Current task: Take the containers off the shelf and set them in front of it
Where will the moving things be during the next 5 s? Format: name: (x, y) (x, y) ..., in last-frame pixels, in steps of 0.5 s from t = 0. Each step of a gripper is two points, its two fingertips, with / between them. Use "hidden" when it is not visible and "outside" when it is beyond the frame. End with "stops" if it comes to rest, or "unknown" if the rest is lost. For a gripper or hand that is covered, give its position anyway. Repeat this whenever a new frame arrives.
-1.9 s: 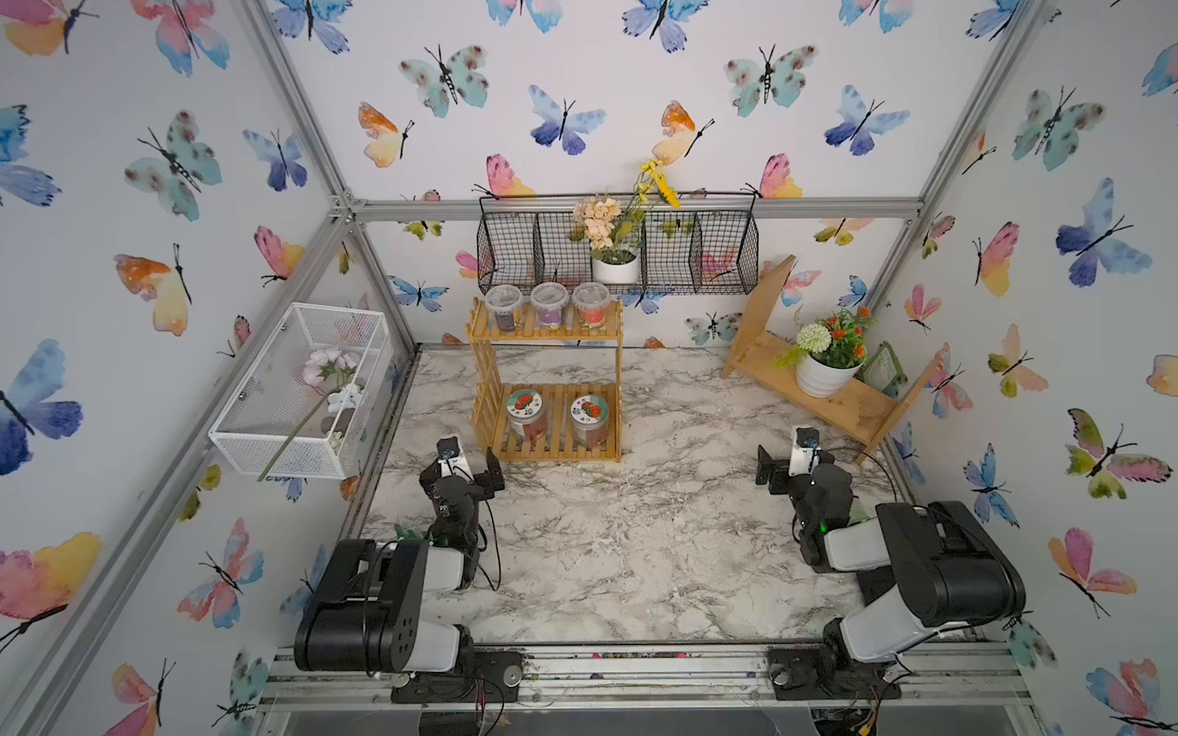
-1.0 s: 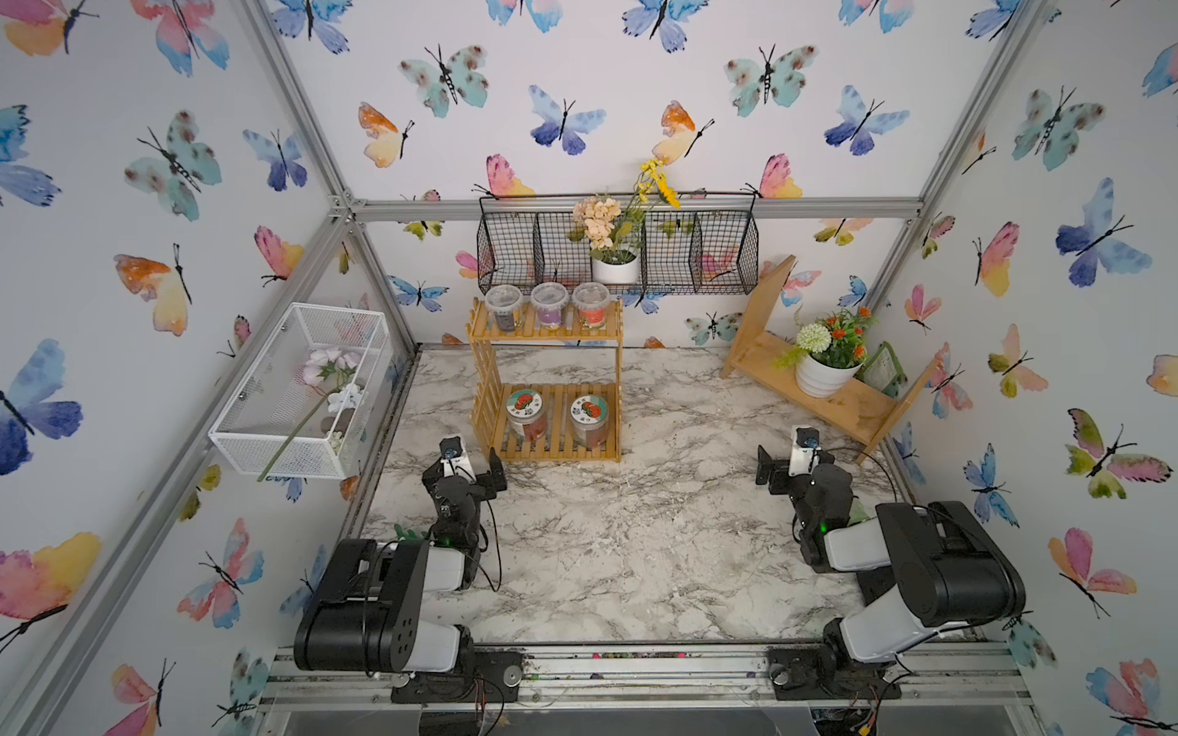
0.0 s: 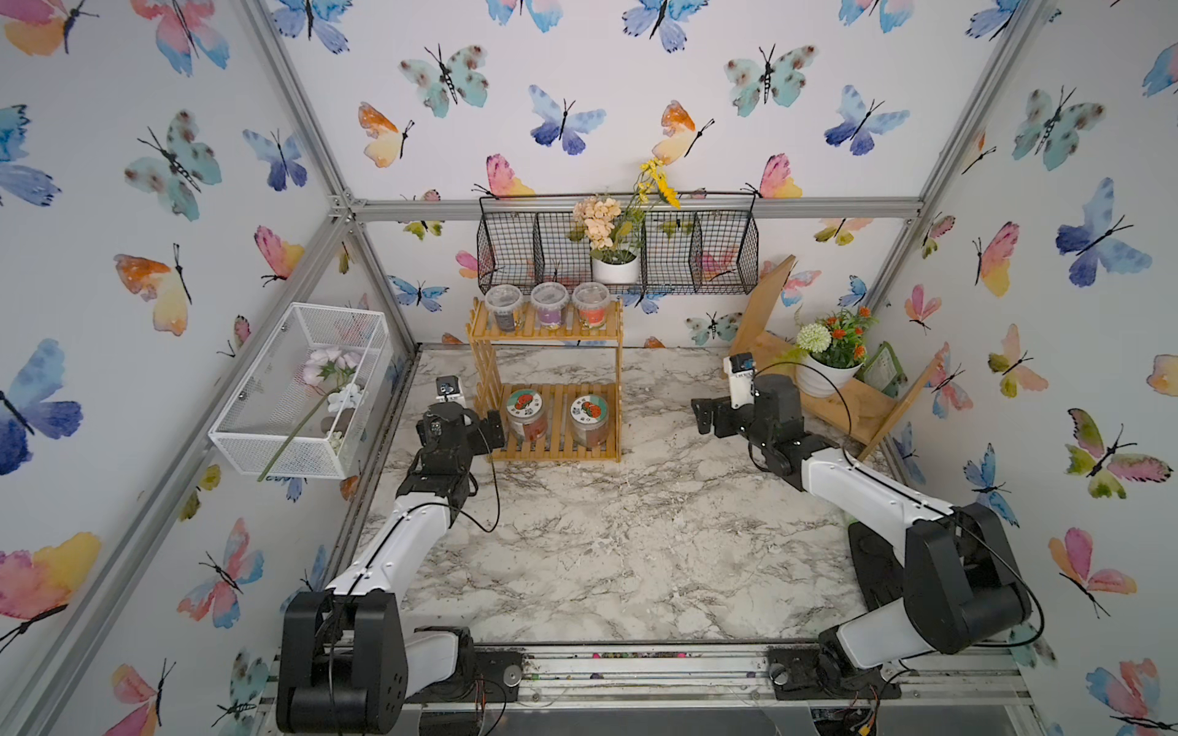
wooden two-tier shelf: (547, 379) (547, 379) (547, 379) (547, 379) (547, 379) (547, 382) (552, 383) (579, 386) (620, 383) (638, 387) (640, 388)
clear container with red contents: (591, 304) (591, 304) (591, 304) (591, 304) (591, 304) (589, 304) (594, 304) (625, 308) (669, 308) (689, 310) (692, 311)
clear container with purple contents: (548, 305) (548, 305) (548, 305) (548, 305) (548, 305) (547, 307) (552, 307) (582, 310) (625, 309) (645, 312) (648, 314)
clear container with dark contents: (504, 307) (504, 307) (504, 307) (504, 307) (504, 307) (501, 312) (505, 313) (536, 314) (581, 311) (601, 315) (604, 318)
jar with picture lid: (526, 412) (526, 412) (526, 412) (526, 412) (526, 412) (526, 417) (531, 418) (556, 421) (591, 418) (608, 422) (611, 423)
jar with picture lid: (589, 420) (589, 420) (589, 420) (589, 420) (589, 420) (592, 418) (596, 418) (620, 422) (657, 422) (673, 424) (675, 426)
left gripper: (453, 407)/(497, 410) (469, 391)/(490, 406) (481, 382)/(492, 401) (485, 387)/(493, 403) (487, 398)/(492, 408) (491, 402)/(495, 412) (496, 403)/(500, 412) (521, 405)/(525, 414) (560, 403)/(563, 412) (577, 407)/(581, 417) (580, 408)/(583, 418)
right gripper: (694, 405)/(729, 394) (632, 405)/(656, 391) (604, 403)/(621, 389) (603, 406)/(618, 391) (613, 408)/(618, 398) (616, 408)/(620, 399) (618, 410)/(622, 401) (644, 417)/(648, 407) (685, 414)/(688, 405) (702, 418)/(706, 409) (705, 420)/(709, 410)

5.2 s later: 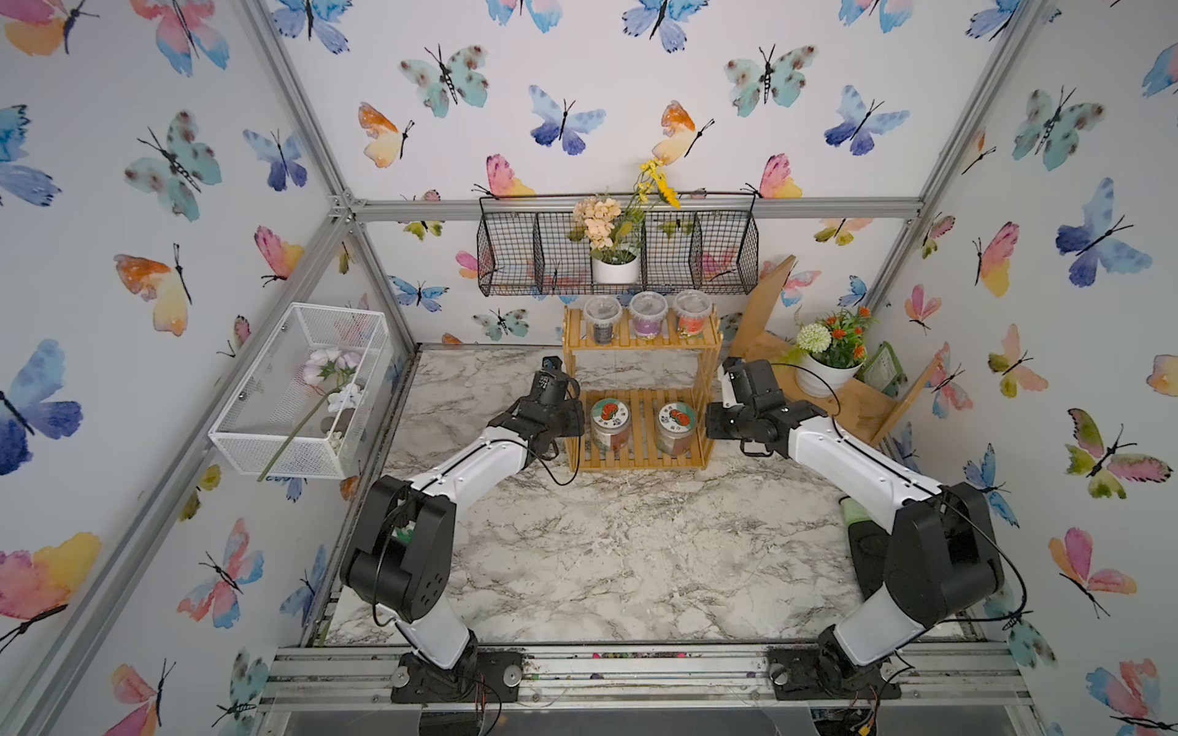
clear container with red contents: (692, 311) (694, 311) (694, 311) (694, 311) (694, 311) (694, 311) (694, 311) (695, 310) (698, 307) (706, 314) (716, 368)
right gripper: (705, 420)/(709, 410) (712, 420)/(722, 399) (717, 406)/(731, 389) (703, 347)/(728, 323) (685, 323)/(717, 305) (680, 320)/(712, 303) (675, 319)/(708, 301) (673, 314)/(707, 299) (677, 312)/(711, 300) (683, 320)/(719, 308) (692, 376)/(729, 363)

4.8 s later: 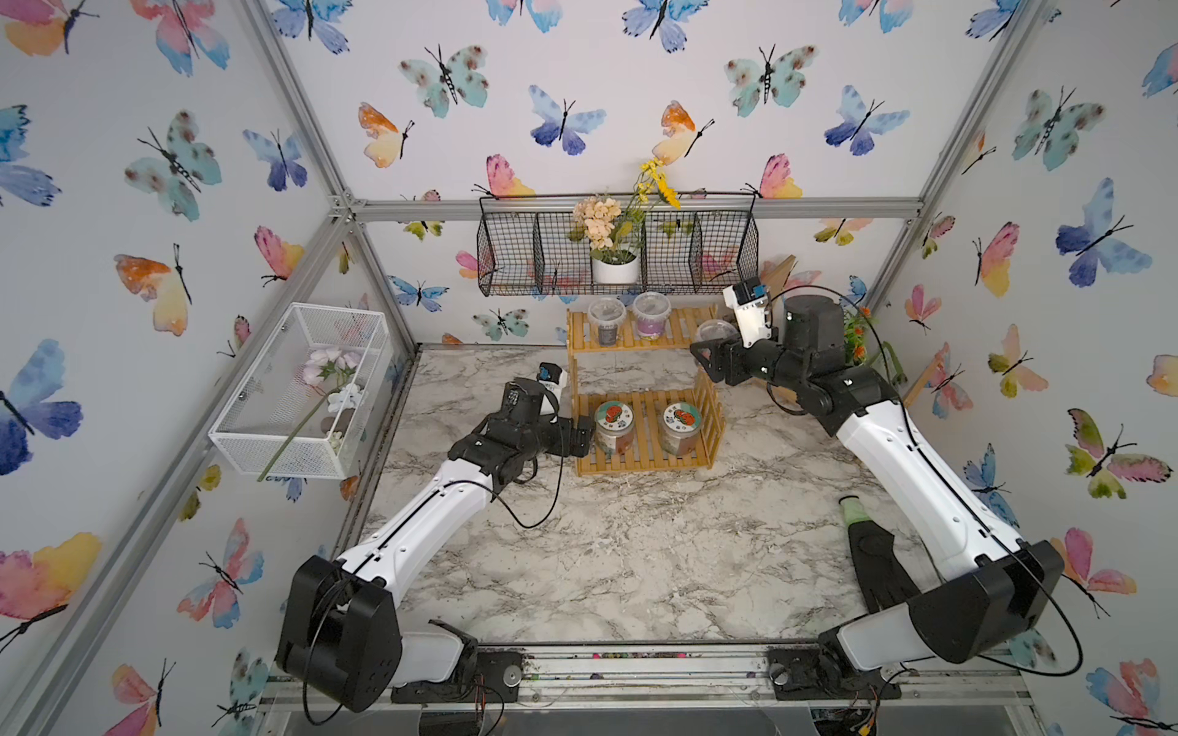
clear container with red contents: (714, 342) (716, 419) (706, 480) (704, 498) stops
right gripper: (690, 350)/(727, 337) (692, 428)/(731, 415) (684, 485)/(724, 475) (682, 497)/(721, 489) (678, 491)/(717, 486) (680, 491)/(717, 487) (677, 494)/(724, 488) (675, 477)/(725, 467) (652, 410)/(702, 397) (641, 350)/(686, 337) (636, 318)/(677, 305)

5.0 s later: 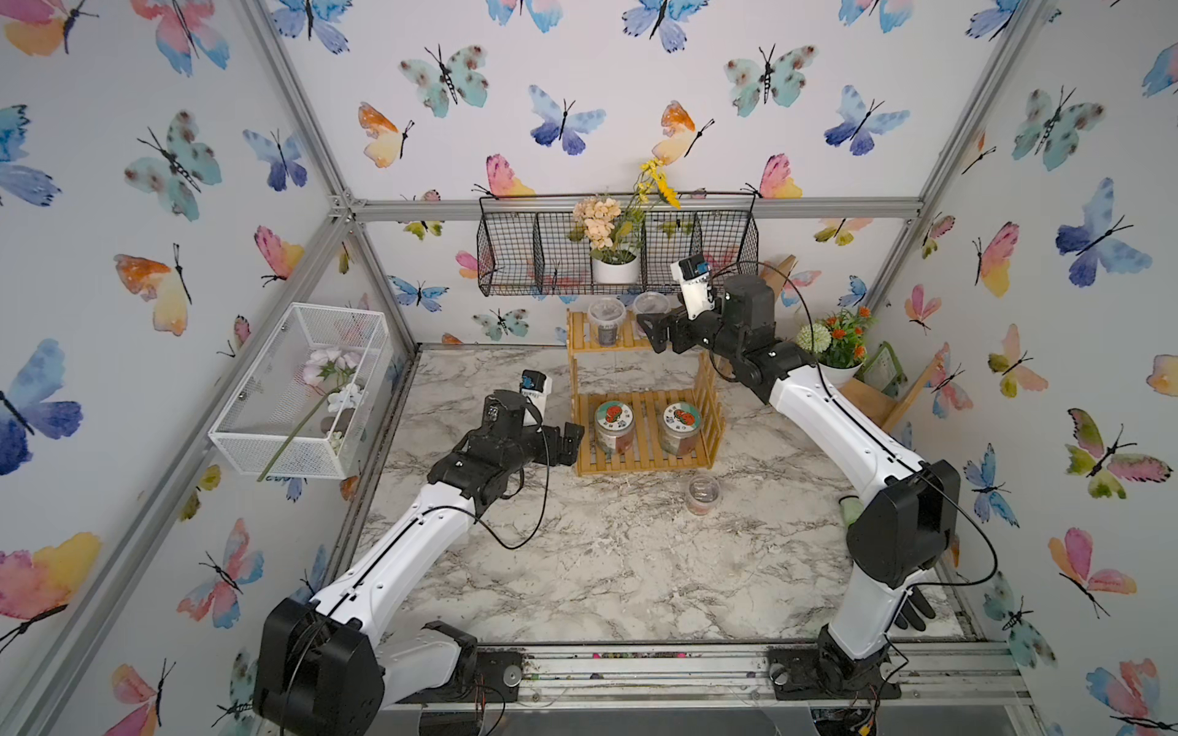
clear container with purple contents: (650, 315) (650, 315) (650, 315) (650, 313) (652, 311) (665, 317) (687, 375) (674, 446) (654, 485) (646, 489) (640, 488)
right gripper: (637, 318)/(677, 305) (629, 318)/(670, 304) (626, 315)/(666, 302) (627, 313)/(663, 303) (629, 312)/(665, 302) (641, 319)/(678, 310) (662, 377)/(700, 368) (650, 453)/(689, 441) (632, 489)/(669, 478) (625, 490)/(661, 480) (620, 486)/(655, 477)

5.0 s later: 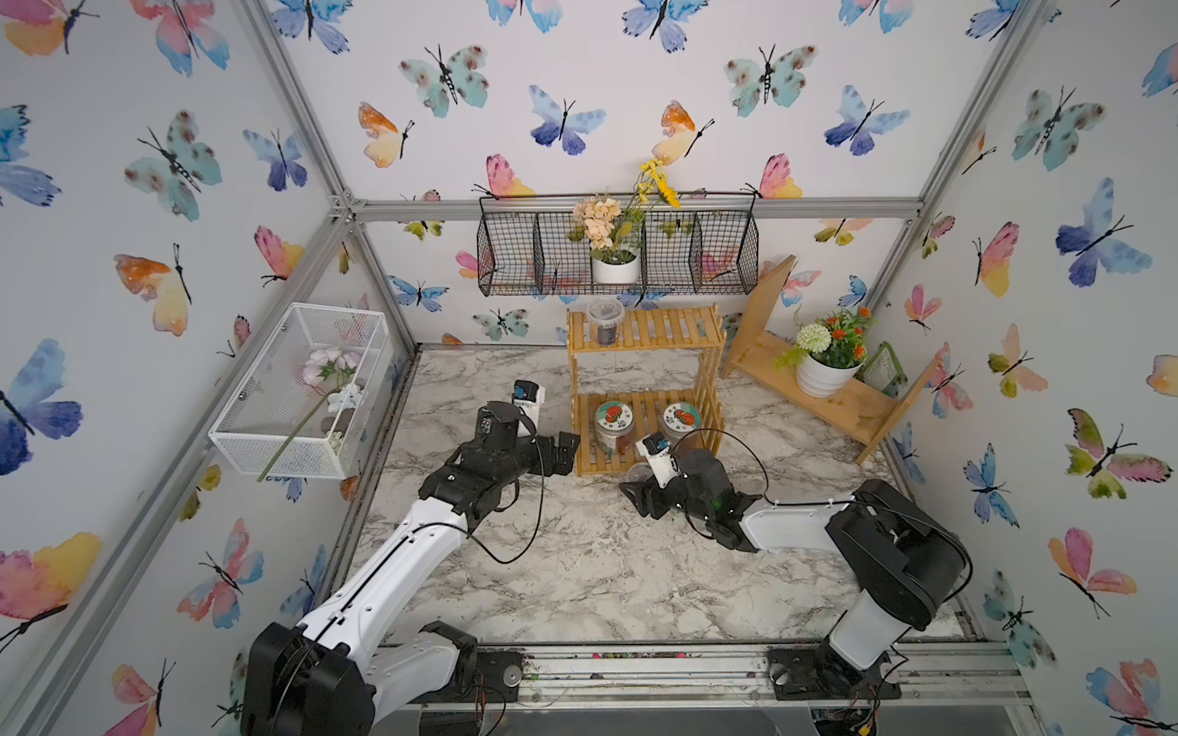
left gripper: (539, 423)/(578, 438) (539, 423)/(578, 438) (539, 423)/(578, 438) (539, 422)/(578, 437) (553, 379)/(590, 393) (572, 334)/(609, 350) (587, 313)/(622, 328) (593, 312)/(629, 326) (593, 316)/(626, 326) stops
right gripper: (620, 486)/(655, 477) (617, 486)/(654, 477) (617, 491)/(655, 477) (614, 486)/(657, 470) (611, 462)/(659, 445) (635, 439)/(680, 416) (658, 423)/(699, 402) (665, 416)/(708, 394) (669, 411)/(713, 391) stops

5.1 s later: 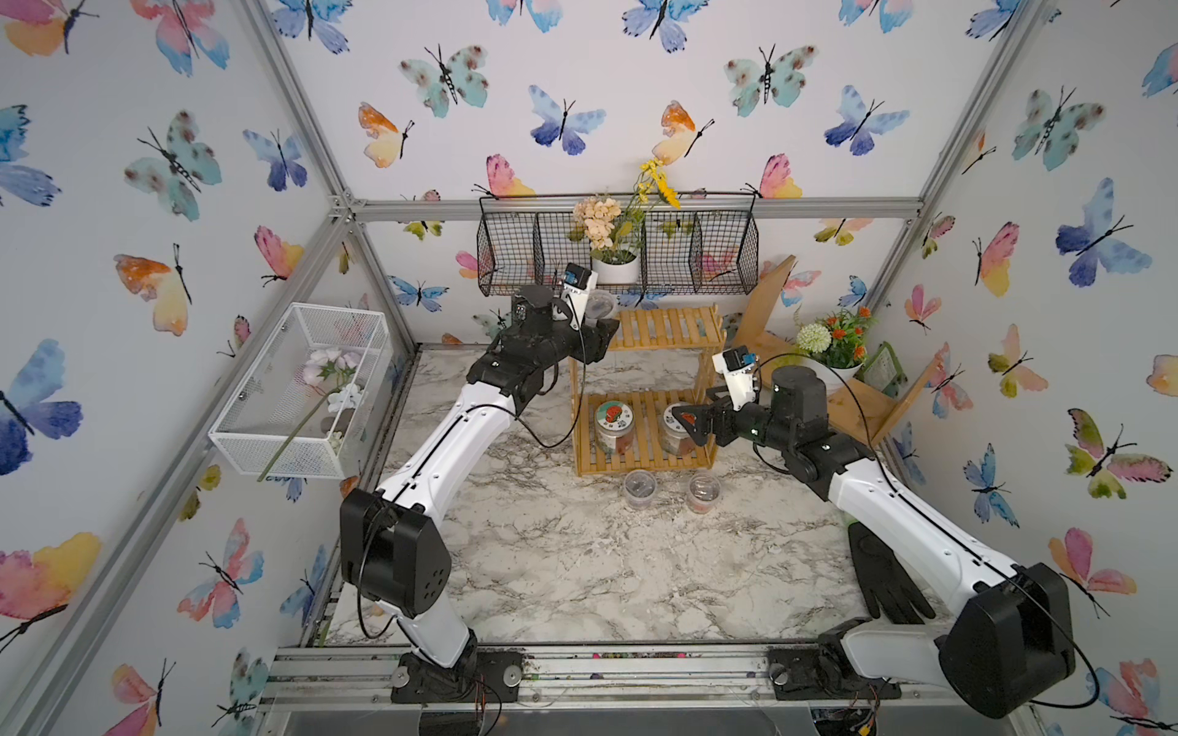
clear container with dark contents: (598, 313) (597, 358) (595, 411) (583, 447) (572, 480) (563, 489) (563, 493) (560, 500) stops
left gripper: (585, 313)/(618, 324) (581, 358)/(617, 369) (577, 411)/(614, 425) (566, 449)/(601, 460) (555, 482)/(589, 490) (545, 493)/(580, 497) (542, 495)/(581, 499) (525, 496)/(584, 500) (515, 492)/(585, 496) (516, 474)/(588, 480) (527, 452)/(594, 462)
right gripper: (672, 408)/(716, 388) (673, 413)/(717, 393) (678, 425)/(722, 404) (681, 437)/(725, 413) (681, 446)/(724, 421) (681, 451)/(723, 424) (681, 453)/(724, 427) (682, 454)/(725, 428) (680, 454)/(722, 428) (677, 440)/(717, 416) (665, 429)/(705, 407)

